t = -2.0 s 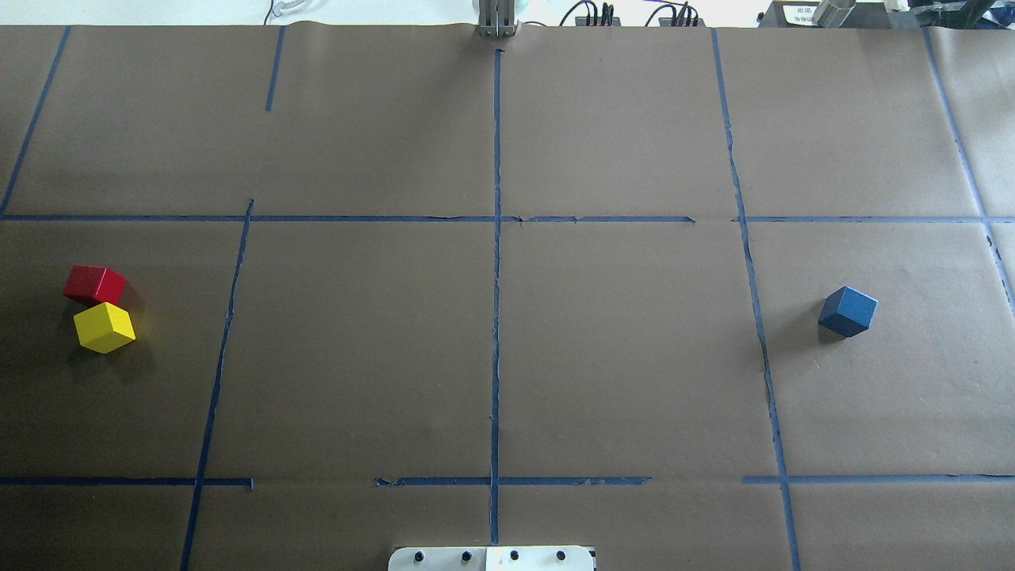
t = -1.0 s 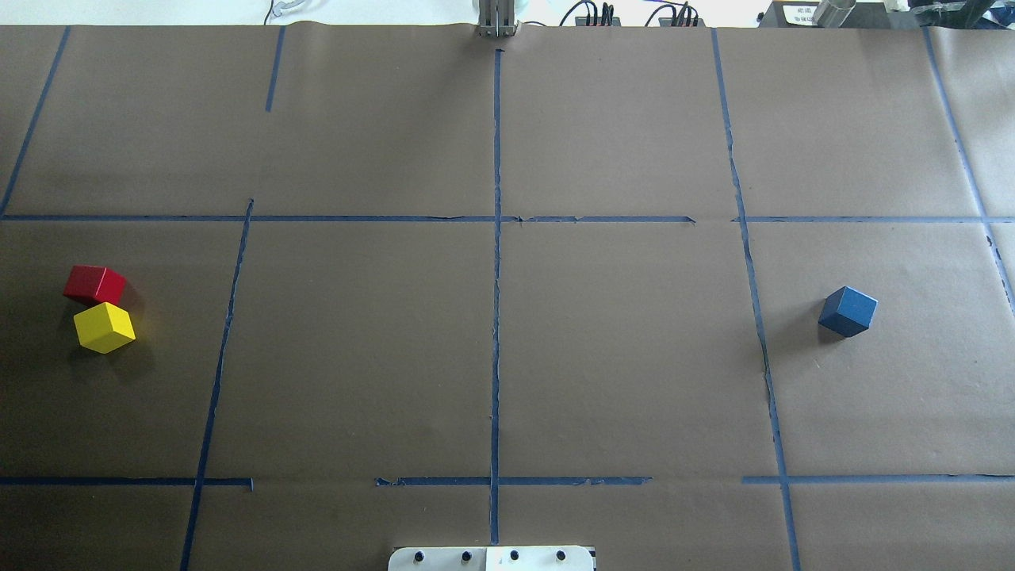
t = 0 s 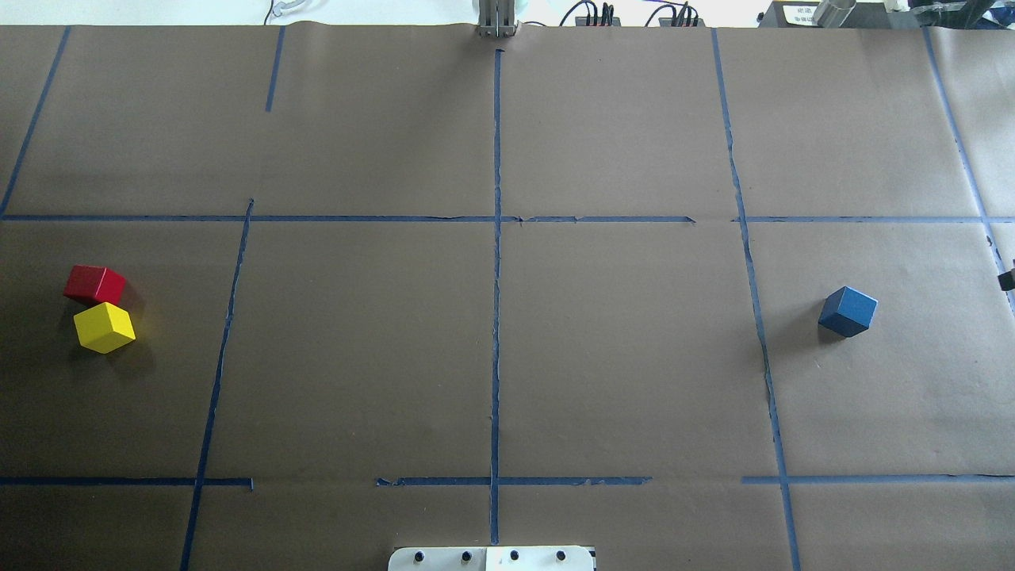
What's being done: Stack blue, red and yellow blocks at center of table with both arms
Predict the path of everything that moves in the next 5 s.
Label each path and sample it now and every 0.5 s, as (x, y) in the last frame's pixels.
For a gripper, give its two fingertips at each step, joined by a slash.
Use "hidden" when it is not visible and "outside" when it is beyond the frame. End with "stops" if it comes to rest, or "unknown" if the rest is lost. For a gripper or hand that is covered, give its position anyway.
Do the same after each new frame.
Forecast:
blue block: (847, 311) (847, 311) (847, 311) (847, 311) (847, 311) (847, 311) (847, 311) (824, 300) (743, 290) (632, 290) (520, 290)
robot's right gripper: (1004, 285)/outside (918, 287)/(976, 306) (859, 291)/(916, 313) (837, 305)/(894, 325) (820, 300)/(876, 319) (823, 301)/(877, 319) (821, 302)/(873, 319) (813, 303)/(845, 316) (704, 241)/(737, 255) (572, 266)/(607, 273) (492, 286)/(525, 291)

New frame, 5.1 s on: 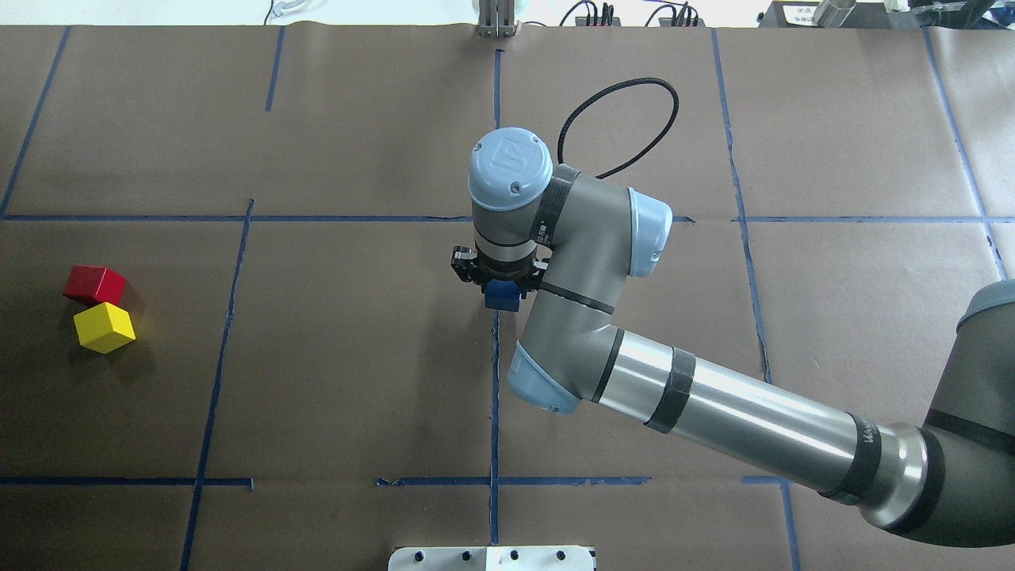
blue block: (503, 290) (499, 298) (496, 306) stops
robot's left gripper: outside outside outside outside outside outside outside outside/(21, 270) (24, 265)/(84, 270) (44, 262)/(102, 265) (61, 275)/(116, 280)
robot's right gripper: (489, 287)/(523, 292) (483, 296)/(516, 300) (480, 304)/(513, 307) (480, 309)/(513, 311) (477, 312)/(516, 313) (466, 303)/(525, 305) (535, 269)/(599, 277) (612, 266)/(676, 275) (623, 279)/(687, 287) stops

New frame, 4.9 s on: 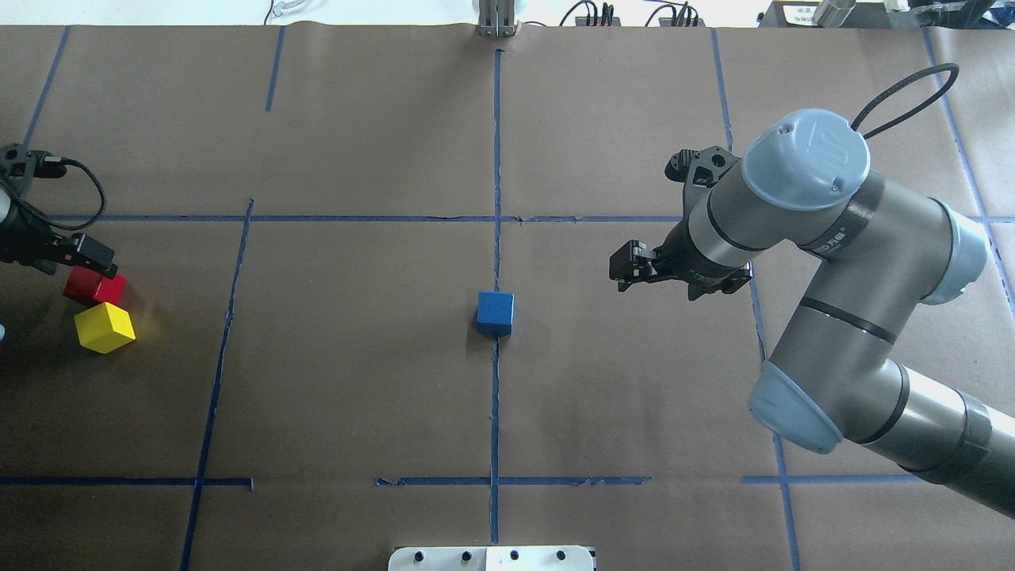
red block: (95, 285) (95, 285) (95, 285) (111, 276) (215, 254) (351, 265) (473, 300) (491, 301) stops
robot's left gripper: (58, 271)/(113, 275) (66, 287)/(121, 292) (70, 293)/(123, 298) (96, 290)/(127, 294) (197, 250)/(228, 253) (374, 280)/(408, 280) (464, 311)/(501, 309) (474, 312)/(510, 312) stops
robot's right gripper: (623, 285)/(686, 293) (622, 284)/(686, 292) (620, 283)/(684, 291) (620, 283)/(684, 290) (620, 280)/(684, 288) (641, 265)/(705, 275) (670, 262)/(735, 272) stops

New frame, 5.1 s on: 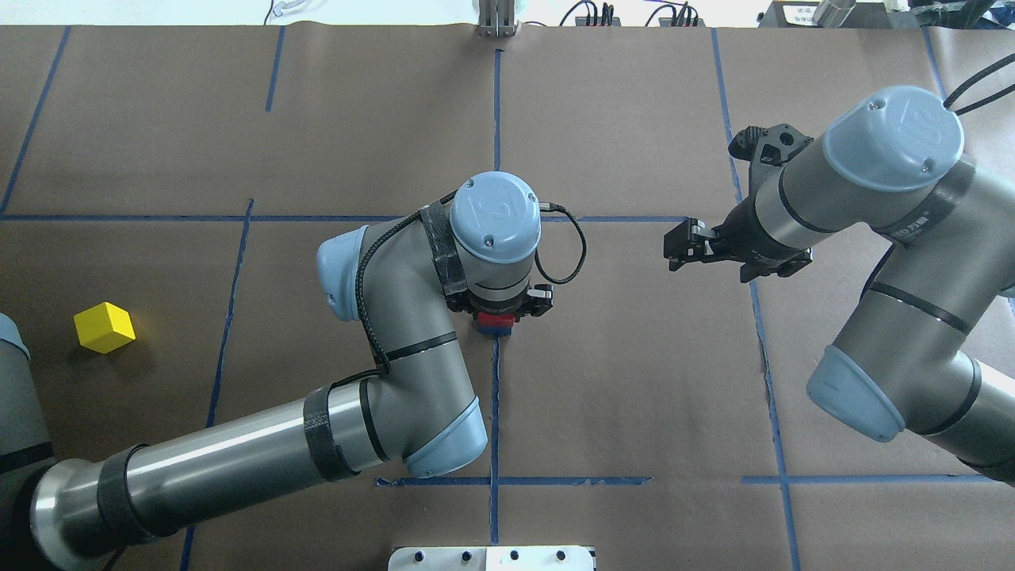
robot's left gripper: (480, 315)/(516, 317) (480, 312)/(516, 314) (470, 310)/(524, 313) (473, 294)/(536, 297) (407, 267)/(472, 271) (273, 276)/(335, 291) (149, 306)/(212, 311) (78, 320)/(144, 308) (77, 341)/(135, 319) (73, 346)/(129, 322) (70, 348)/(126, 324)

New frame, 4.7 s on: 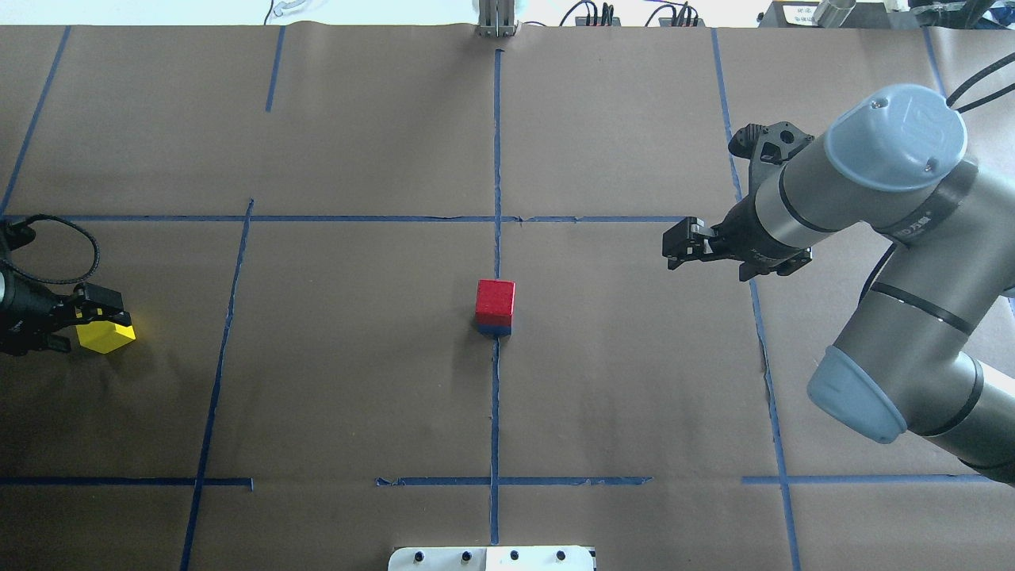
yellow block: (105, 327) (105, 327) (105, 327) (138, 304) (247, 257) (353, 262) (447, 267) (480, 272) (489, 281) (492, 286) (494, 291)
robot's left gripper: (72, 347)/(128, 323) (71, 348)/(127, 324) (84, 343)/(130, 324) (128, 318)/(159, 305) (237, 266)/(269, 256) (359, 266)/(397, 259) (431, 274)/(471, 270) (465, 281)/(504, 279) (471, 289)/(510, 289) (473, 291)/(512, 292) (477, 296)/(515, 297)
robot's right gripper: (672, 263)/(737, 273) (671, 263)/(736, 273) (670, 262)/(734, 272) (671, 262)/(736, 273) (672, 261)/(737, 272) (677, 257)/(742, 268) (691, 256)/(756, 268) (710, 262)/(775, 272) stops

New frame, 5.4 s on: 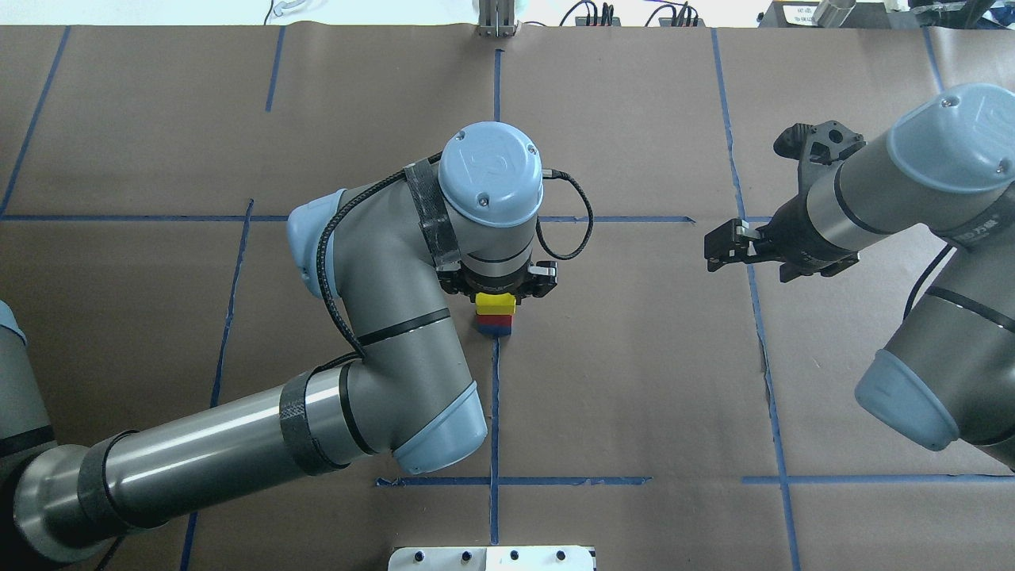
robot's left gripper: (477, 297)/(516, 299) (478, 298)/(517, 300) (472, 290)/(540, 293) (427, 249)/(499, 254) (238, 231)/(306, 250) outside/(37, 225) outside outside outside outside outside
robot's right gripper: (711, 265)/(777, 274) (711, 265)/(777, 274) (710, 264)/(776, 274) (721, 256)/(787, 266) (804, 229)/(870, 236) (979, 222)/outside outside outside outside outside outside

